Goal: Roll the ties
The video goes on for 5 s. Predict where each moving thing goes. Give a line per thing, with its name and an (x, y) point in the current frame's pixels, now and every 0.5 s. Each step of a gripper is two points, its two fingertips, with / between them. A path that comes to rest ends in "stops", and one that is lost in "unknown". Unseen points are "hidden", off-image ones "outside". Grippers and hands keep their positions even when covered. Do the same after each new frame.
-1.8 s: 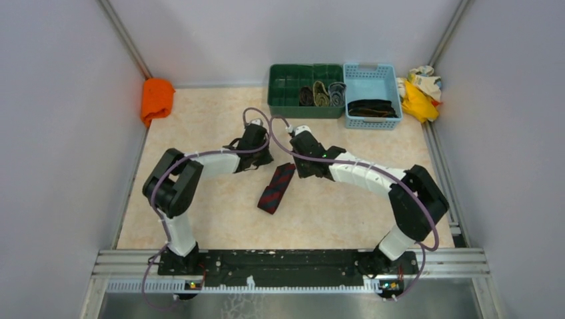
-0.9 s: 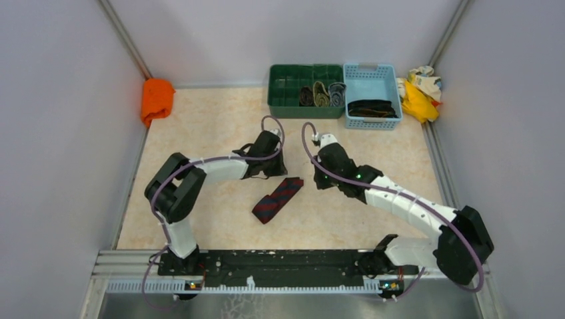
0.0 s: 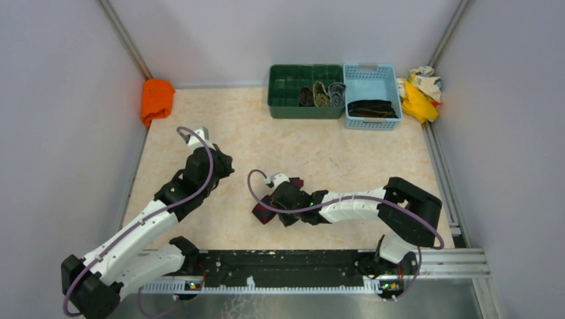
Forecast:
red and navy striped tie: (277, 200) (271, 193) (267, 186) stops
robot's left gripper: (231, 158)/(231, 158) (226, 157)/(226, 157) (224, 159)/(224, 159) (214, 155)/(214, 155) (179, 134)/(179, 133) (178, 133)/(179, 133) (182, 133)/(183, 133) (184, 132)/(184, 132) (191, 132)/(191, 132) (231, 171)/(231, 171) (251, 180)/(251, 180)
robot's right gripper: (280, 217)/(281, 217) (274, 205)/(274, 205) (270, 197)/(270, 197) (275, 198)/(283, 189) (253, 209)/(261, 193) (246, 215)/(253, 196) (252, 206)/(259, 190) (251, 196)/(256, 189) (249, 198)/(257, 187) (260, 187)/(262, 185) (270, 209)/(271, 209)

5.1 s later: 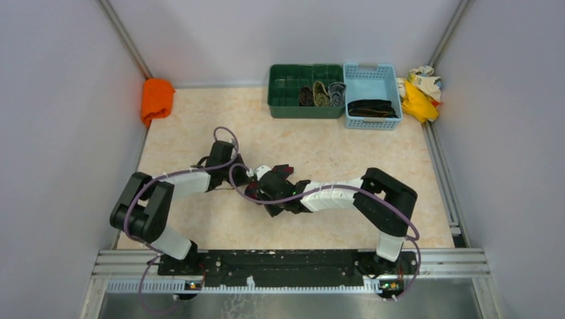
red and navy striped tie: (268, 184) (275, 178) (282, 164) stops
robot's left gripper: (255, 180)/(255, 180) (269, 170)/(269, 170) (277, 158)/(277, 158) (246, 152)/(246, 152) (222, 154)/(222, 154) (212, 157)/(213, 156) (210, 156)/(211, 156) (210, 157)/(211, 156) (211, 158)/(213, 156) (207, 153)/(208, 152) (198, 149)/(199, 148)
robot's right gripper: (268, 208)/(268, 208) (269, 190)/(269, 190) (281, 175)/(282, 174) (276, 167)/(287, 159) (266, 175)/(277, 158) (265, 173)/(276, 156) (270, 175)/(281, 159) (269, 175)/(282, 157) (273, 177)/(285, 160) (275, 175)/(284, 163) (262, 175)/(270, 169)

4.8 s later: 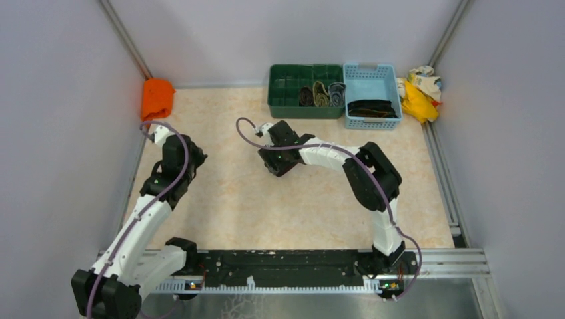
red and navy striped tie: (288, 160) (277, 167) (272, 171) (275, 169) (285, 164) (291, 161) (296, 159) (304, 157) stops
robot's left gripper: (198, 150)/(199, 149) (208, 148)/(208, 148) (224, 150)/(224, 150) (230, 152)/(230, 152) (233, 153)/(233, 153) (234, 154)/(234, 154) (234, 155)/(234, 155) (236, 157)/(236, 157) (245, 159)/(245, 159) (276, 159)/(276, 159) (285, 161)/(285, 161)
robot's right gripper: (269, 171)/(279, 163) (255, 179)/(263, 176) (256, 176)/(266, 174) (258, 174)/(272, 171) (266, 169)/(281, 165) (269, 167)/(285, 162) (279, 158)/(294, 158) (286, 156)/(302, 156) (285, 157)/(303, 156) (282, 161)/(300, 159) (282, 161)/(300, 159)

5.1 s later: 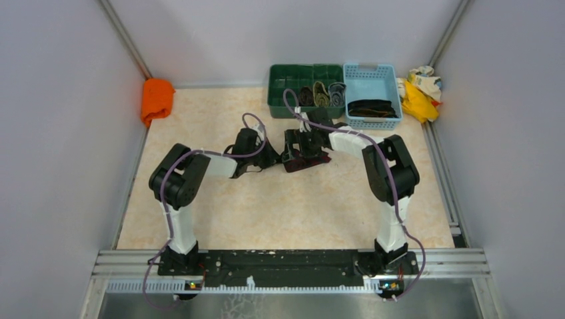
red and navy striped tie: (305, 161) (305, 161) (305, 160) (305, 160) (304, 163) (296, 167) (288, 172) stops
robot's left gripper: (285, 161)/(285, 161) (285, 162)/(285, 162) (285, 162)/(285, 162) (285, 162)/(285, 162) (283, 163)/(283, 163) (273, 157)/(273, 157) (274, 160)/(274, 160) (276, 161)/(276, 161) (278, 159)/(278, 159) (275, 159)/(275, 159) (276, 168)/(276, 168)
robot's right gripper: (283, 161)/(302, 158) (279, 160)/(301, 152) (285, 160)/(305, 150) (285, 161)/(303, 152) (283, 167)/(298, 160) (270, 165)/(281, 165) (272, 168)/(283, 171) (280, 165)/(293, 165) (290, 171)/(304, 171) (298, 173)/(313, 172) (299, 173)/(313, 172)

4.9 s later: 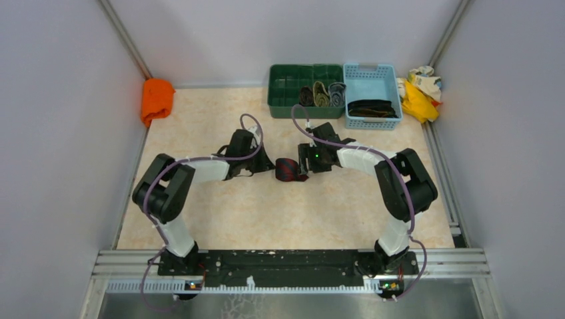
robot's left gripper: (275, 167)/(275, 167) (283, 165)/(283, 165) (285, 162)/(285, 162) (286, 159)/(286, 159) (286, 159)/(286, 159) (286, 160)/(286, 160) (286, 157)/(286, 157) (287, 166)/(287, 166) (282, 157)/(282, 157) (270, 171)/(270, 171) (266, 182)/(266, 182)
robot's right gripper: (299, 173)/(313, 172) (302, 173)/(312, 172) (305, 173)/(316, 172) (317, 179)/(322, 178) (305, 179)/(310, 179) (299, 178)/(302, 178) (303, 180)/(306, 180) (307, 182)/(310, 182) (299, 182)/(311, 183) (295, 170)/(305, 172) (291, 165)/(299, 168)

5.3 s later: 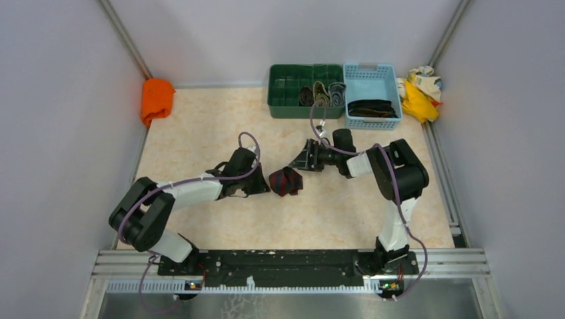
robot's left gripper: (270, 190)/(270, 190) (272, 193)/(272, 193) (274, 193)/(274, 193) (275, 193)/(275, 193) (275, 193)/(275, 193) (277, 193)/(277, 193) (279, 194)/(279, 194) (280, 195)/(280, 195) (268, 201)/(268, 201) (275, 186)/(275, 186) (269, 186)/(269, 186)
robot's right gripper: (289, 166)/(297, 168) (281, 176)/(289, 178) (282, 178)/(289, 181) (286, 183)/(295, 188) (284, 184)/(293, 190) (277, 183)/(288, 187) (275, 186)/(285, 187) (272, 184)/(283, 185) (270, 182)/(279, 182) stops

